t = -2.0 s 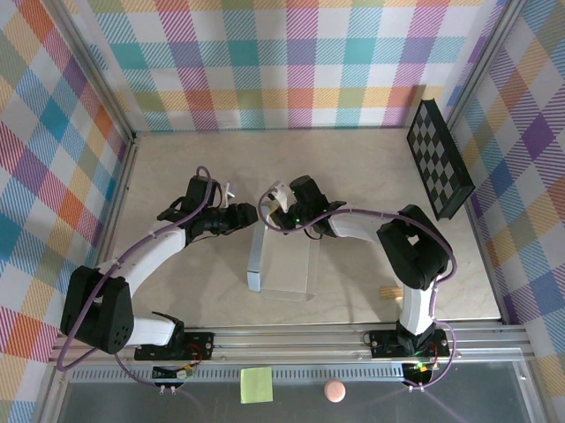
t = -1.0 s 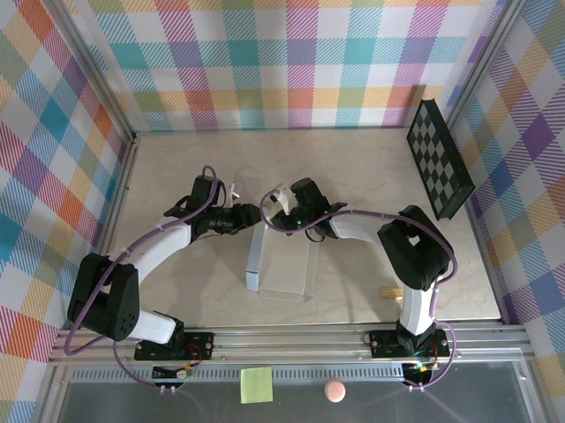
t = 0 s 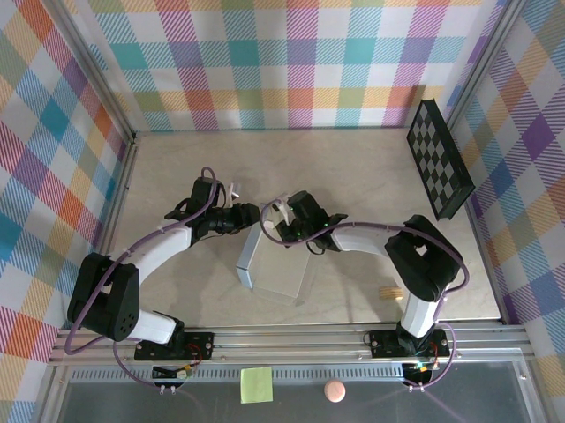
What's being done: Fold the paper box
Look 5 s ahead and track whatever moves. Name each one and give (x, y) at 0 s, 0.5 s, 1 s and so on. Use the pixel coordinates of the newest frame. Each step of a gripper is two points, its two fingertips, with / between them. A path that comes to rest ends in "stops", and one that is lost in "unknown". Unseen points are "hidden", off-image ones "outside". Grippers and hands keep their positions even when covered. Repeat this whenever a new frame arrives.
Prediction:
light blue paper box: (278, 256) (279, 256) (279, 257) (280, 258) (280, 260) (279, 262) (279, 263) (279, 263) (277, 263) (270, 265) (263, 268)
robot's left gripper: (254, 221)/(261, 217) (252, 221)/(261, 217) (249, 216)/(260, 210) (256, 212)/(269, 205) (258, 211)/(270, 203) (259, 212)/(269, 206) (259, 214)/(269, 209) (260, 214)/(269, 209) (261, 215)/(270, 211) (262, 216)/(270, 212) (253, 215)/(262, 210)
robot's right gripper: (280, 228)/(280, 228) (278, 229)/(279, 229) (278, 230)/(278, 229) (278, 230)/(278, 229) (277, 230)/(278, 230) (276, 233)/(277, 231) (279, 232)/(283, 227) (280, 228)/(284, 223) (268, 232)/(271, 225) (261, 229)/(264, 224) (258, 224)/(259, 222)

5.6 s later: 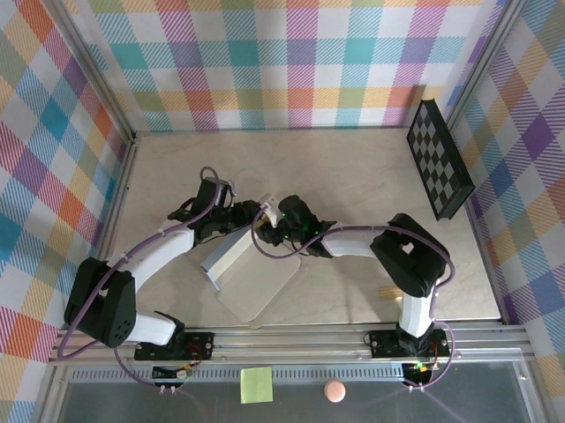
light blue paper box: (253, 271) (256, 273) (256, 273) (256, 273) (260, 274) (263, 273) (266, 258) (269, 246) (271, 243) (273, 244) (278, 242)
robot's left gripper: (245, 219)/(259, 214) (247, 214)/(267, 213) (256, 220)/(277, 225) (258, 224)/(272, 230) (259, 227)/(269, 231) (259, 225)/(267, 229) (244, 212)/(253, 214) (244, 206)/(252, 205) (246, 207)/(254, 205) (248, 210)/(256, 209) (246, 208)/(258, 207)
robot's right gripper: (259, 227)/(265, 220) (277, 235)/(286, 225) (299, 234)/(309, 226) (305, 241)/(316, 232) (306, 238)/(317, 230) (309, 236)/(320, 228) (309, 235)/(327, 229) (302, 245)/(312, 244) (307, 243)/(307, 243) (312, 244)/(313, 243) (314, 238)/(315, 237)

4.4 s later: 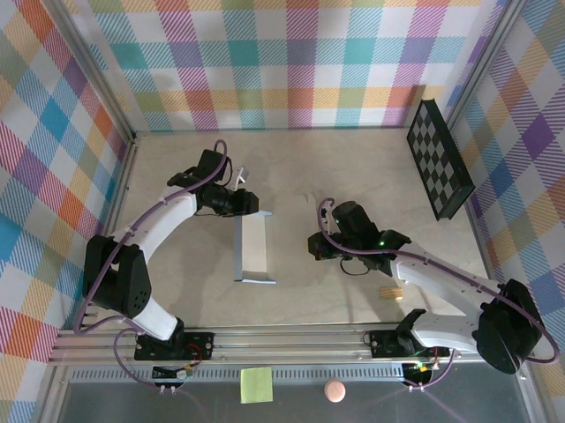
light blue paper box: (273, 244) (276, 242) (284, 240) (292, 237) stops
robot's left gripper: (247, 209)/(255, 209) (251, 209)/(260, 209) (215, 203)/(235, 202) (204, 200)/(228, 200) (196, 200)/(221, 198) (205, 199)/(227, 199) (217, 195)/(236, 196) (228, 206)/(244, 208) (238, 214)/(252, 220) (245, 210)/(258, 218) (252, 209)/(259, 214)
robot's right gripper: (311, 243)/(312, 243) (314, 242)/(315, 241) (314, 227)/(315, 227) (307, 214)/(307, 213) (298, 210)/(297, 208) (291, 206)/(291, 195) (317, 209)/(328, 195) (338, 223)/(356, 213) (330, 221)/(345, 212) (327, 222)/(338, 212) (326, 214)/(332, 208)

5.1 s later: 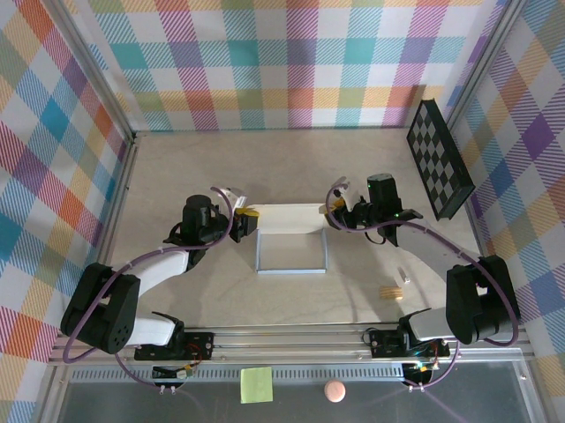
light blue paper box: (291, 238) (291, 238) (291, 238) (291, 238) (291, 238) (291, 234) (292, 226) (292, 219) (291, 211) (295, 201) (294, 202)
robot's left gripper: (252, 210)/(259, 215) (249, 211)/(255, 215) (250, 212)/(253, 215) (250, 212)/(253, 215) (250, 212)/(253, 215) (251, 211)/(255, 214) (256, 211)/(256, 211) (259, 198)/(259, 198) (259, 188)/(259, 188) (265, 181)/(265, 181) (268, 180)/(268, 180)
robot's right gripper: (326, 215)/(332, 208) (328, 215)/(331, 210) (329, 213)/(332, 210) (329, 213)/(333, 210) (331, 215)/(334, 212) (331, 214)/(332, 214) (333, 213)/(333, 213) (333, 203)/(333, 203) (326, 193)/(327, 193) (326, 185)/(327, 185) (328, 190)/(329, 190)

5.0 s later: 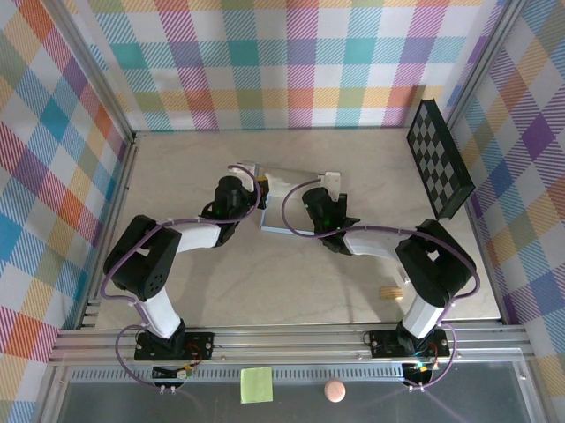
light blue paper box: (294, 202) (294, 205) (291, 210) (287, 216) (283, 220) (281, 220) (279, 221) (278, 222) stops
robot's left gripper: (268, 180)/(268, 180) (269, 184)/(269, 184) (266, 195)/(267, 195) (260, 211)/(269, 214) (244, 223)/(258, 227) (228, 211)/(244, 214) (255, 202)/(266, 202) (263, 213)/(273, 212) (262, 225)/(272, 224) (260, 227)/(271, 228) (240, 223)/(256, 223)
robot's right gripper: (328, 190)/(329, 190) (330, 192)/(330, 192) (329, 200)/(330, 200) (326, 211)/(326, 211) (320, 213)/(320, 213) (318, 215)/(319, 215) (315, 219)/(315, 219) (309, 232)/(317, 229) (322, 239)/(336, 236) (316, 222)/(331, 219) (303, 226)/(317, 224)

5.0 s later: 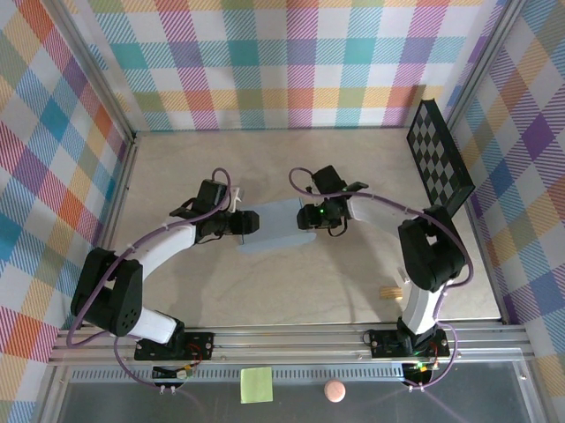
light blue paper box: (276, 226) (276, 226) (279, 239) (282, 256) (283, 263) (283, 263) (283, 263) (282, 261) (282, 260) (282, 254) (279, 248)
robot's left gripper: (240, 222)/(256, 223) (240, 237)/(252, 237) (245, 238)/(251, 237) (248, 266)/(254, 266) (240, 259)/(253, 260) (260, 232)/(272, 238) (266, 232)/(275, 238) (268, 233)/(274, 237) (270, 233)/(273, 235) (271, 231)/(273, 232) (271, 228)/(273, 230)
robot's right gripper: (303, 226)/(317, 224) (301, 228)/(310, 227) (306, 234)/(310, 233) (317, 262)/(320, 262) (314, 255)/(326, 252) (316, 244)/(331, 238) (317, 243)/(333, 237) (312, 244)/(327, 236) (292, 275)/(299, 252) (290, 282)/(287, 254) (288, 271)/(282, 245)

